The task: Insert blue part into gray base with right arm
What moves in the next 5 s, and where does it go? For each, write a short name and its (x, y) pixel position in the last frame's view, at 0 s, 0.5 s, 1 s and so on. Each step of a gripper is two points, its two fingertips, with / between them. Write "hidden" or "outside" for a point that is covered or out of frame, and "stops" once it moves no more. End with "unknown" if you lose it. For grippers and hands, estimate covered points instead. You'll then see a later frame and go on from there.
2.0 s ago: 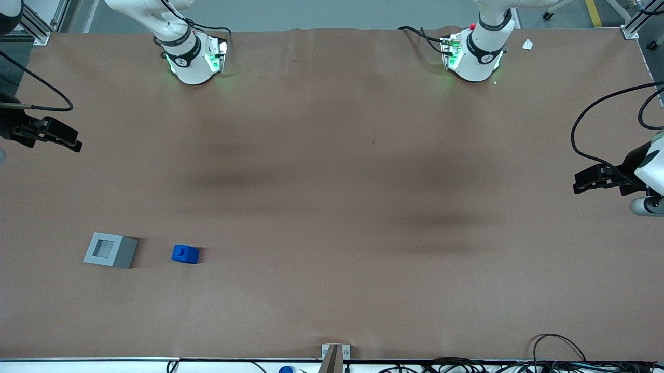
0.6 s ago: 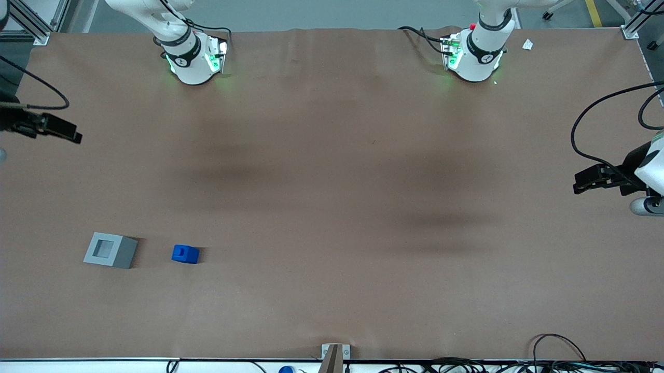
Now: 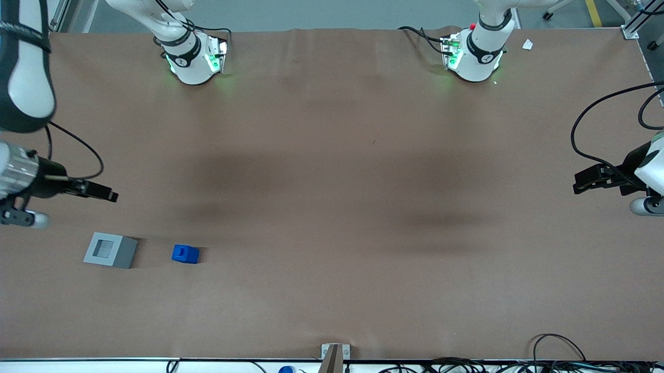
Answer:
gripper: (89, 195)/(119, 200) (136, 223)/(166, 224) (160, 236)/(189, 237) (168, 242)/(196, 245) (167, 250)/(195, 254) (166, 256)/(194, 259) (168, 255)/(195, 259) (173, 254)/(198, 257) (176, 254)/(197, 257) stops

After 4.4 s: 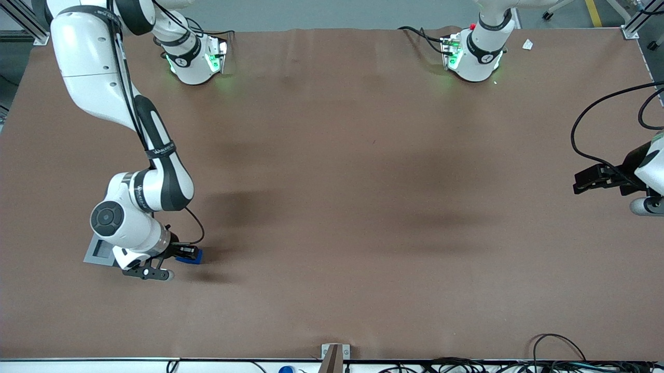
blue block part: (189, 255) (182, 254) (175, 252) (147, 250) (111, 249) (101, 247) stops
gripper: (180, 255)/(194, 257) (179, 255)/(194, 257) (172, 254)/(186, 256) (132, 250)/(147, 254) (98, 248)/(112, 252) (85, 246)/(100, 249) (86, 247)/(102, 249) (82, 247)/(97, 249) (86, 248)/(101, 250) (87, 250)/(103, 252) (84, 249)/(108, 252)

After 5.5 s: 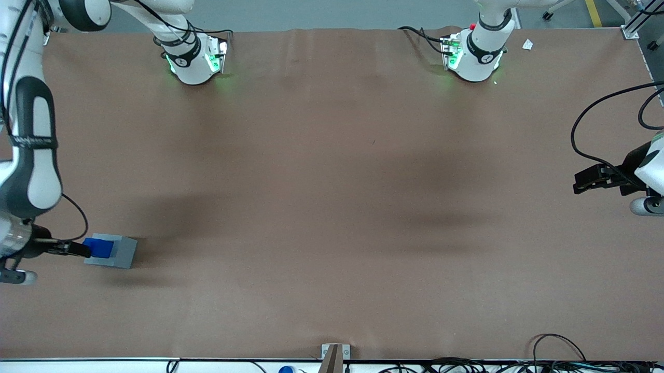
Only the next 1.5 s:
gripper: (60, 251)/(90, 254) (9, 212)/(49, 213) (5, 142)/(51, 142) (30, 137)/(74, 136)

